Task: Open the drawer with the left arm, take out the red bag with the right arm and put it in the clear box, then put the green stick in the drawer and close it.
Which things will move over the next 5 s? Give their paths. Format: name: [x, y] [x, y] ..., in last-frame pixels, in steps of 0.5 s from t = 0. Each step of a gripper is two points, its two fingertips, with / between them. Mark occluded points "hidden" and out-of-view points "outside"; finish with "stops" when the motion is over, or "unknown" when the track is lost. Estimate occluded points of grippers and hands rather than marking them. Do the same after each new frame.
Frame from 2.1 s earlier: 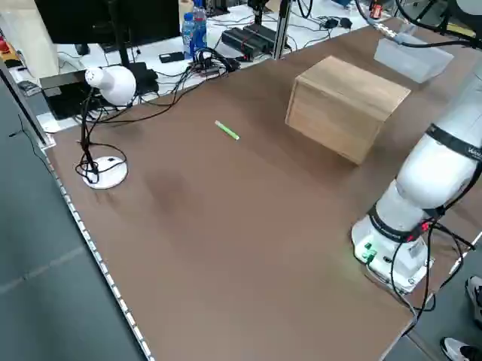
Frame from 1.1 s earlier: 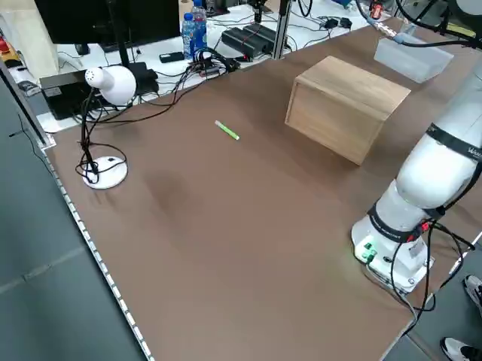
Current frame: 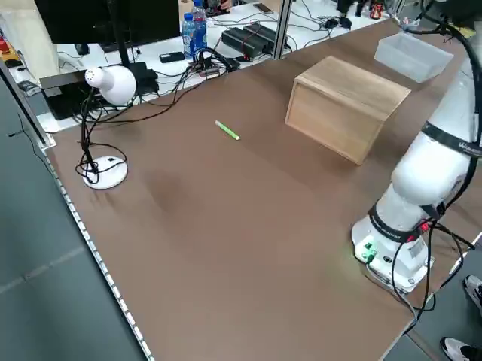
left gripper: [341, 17]/[359, 16] [358, 42]/[367, 42] [371, 63]/[374, 64] [370, 67]/[373, 68] [368, 71]/[372, 72] [369, 72]/[372, 74] [370, 72]/[374, 74] [372, 72]/[375, 74] [374, 71]/[377, 72] [376, 70]/[379, 70] [380, 67]/[383, 68]

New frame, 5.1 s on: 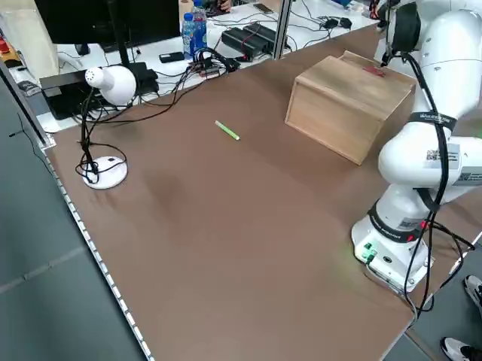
green stick: [227, 130] [227, 130] [227, 130] [227, 130] [227, 130] [227, 130] [227, 130] [227, 130] [240, 109] [256, 84] [272, 58]
left gripper: [381, 66]/[384, 67] [366, 52]/[370, 52] [346, 44]/[350, 44] [300, 66]/[310, 62] [254, 87]/[269, 79] [233, 104]/[248, 96] [230, 118]/[241, 112] [226, 133]/[233, 128] [238, 115]/[244, 110] [255, 88]/[260, 85] [272, 62]/[276, 59]

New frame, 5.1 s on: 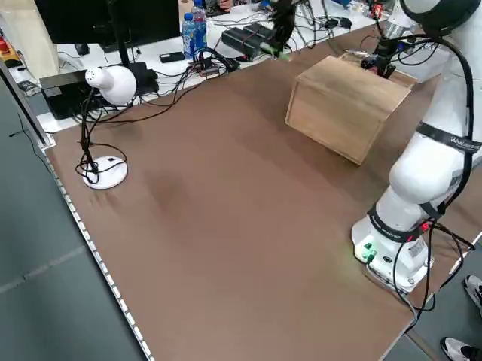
green stick: [276, 53] [312, 45] [348, 37] [368, 52] hidden hidden hidden hidden hidden hidden hidden
small red bag: [373, 73] [383, 47] [392, 21] hidden hidden hidden [413, 44] [412, 47] [410, 52] [407, 56] [407, 57]
left gripper: [275, 57]/[279, 54] [311, 49]/[315, 46] [346, 41]/[350, 38] [368, 56]/[371, 53] [366, 66]/[373, 62] [358, 63]/[369, 60] [342, 42]/[356, 41] [323, 30]/[339, 29] [301, 24]/[321, 21] [279, 18]/[303, 12] [272, 20]/[297, 14]
right gripper: [365, 71]/[382, 79] [377, 44]/[388, 49] [389, 17]/[394, 18] [407, 32]/[412, 33] [410, 39]/[414, 40] [411, 44]/[415, 45] [411, 46]/[414, 48] [408, 44]/[413, 46] [404, 38]/[412, 42] [400, 33]/[411, 37] [393, 51]/[397, 53]

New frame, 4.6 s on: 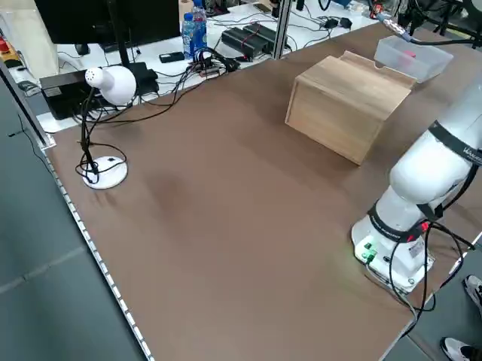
right gripper: [399, 32]/[410, 36] [391, 56]/[394, 57] [384, 68]/[387, 68] [379, 68]/[382, 68] [378, 68]/[381, 69] [378, 68]/[381, 69] [377, 68]/[380, 69] [375, 66]/[378, 67] [372, 63]/[375, 64] [369, 61]/[372, 62] outside

